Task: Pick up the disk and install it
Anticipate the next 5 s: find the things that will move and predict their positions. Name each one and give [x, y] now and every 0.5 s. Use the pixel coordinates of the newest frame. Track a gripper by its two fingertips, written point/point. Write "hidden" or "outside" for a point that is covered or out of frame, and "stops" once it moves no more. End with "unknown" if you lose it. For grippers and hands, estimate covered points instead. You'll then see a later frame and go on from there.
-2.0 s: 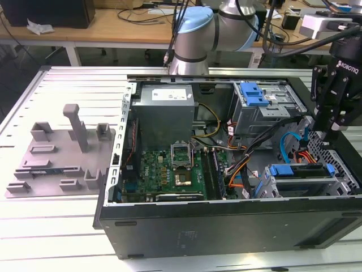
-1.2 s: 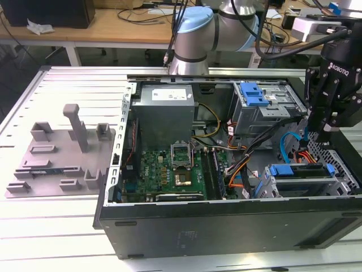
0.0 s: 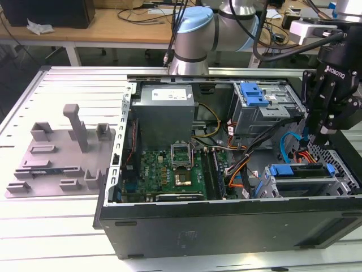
gripper: [310, 129]/[319, 138] [307, 130]/[315, 139] [306, 132]/[314, 141] [305, 132]/[313, 141] [305, 132]/[313, 141] [306, 134]/[311, 140] [307, 136]/[310, 139] [306, 136]/[310, 140] [307, 137]/[309, 139] stops

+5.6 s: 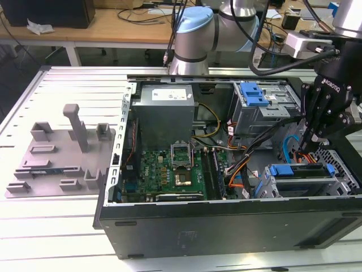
gripper: [309, 142]/[310, 144] [308, 141]/[310, 143] [308, 142]/[309, 144] [309, 144]/[311, 146] [310, 145]/[312, 147] [310, 146]/[312, 149] [310, 148]/[312, 151] [310, 150]/[312, 152] stops

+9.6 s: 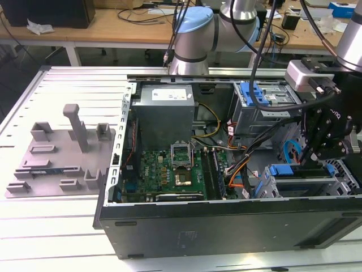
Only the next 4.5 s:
gripper: [309, 156]/[310, 158] [308, 157]/[310, 159] [308, 157]/[309, 160] [306, 156]/[310, 162] [308, 152]/[313, 160] [312, 145]/[318, 153] [318, 135]/[324, 143] [317, 132]/[323, 140] [319, 136]/[319, 136] [319, 136]/[319, 136]

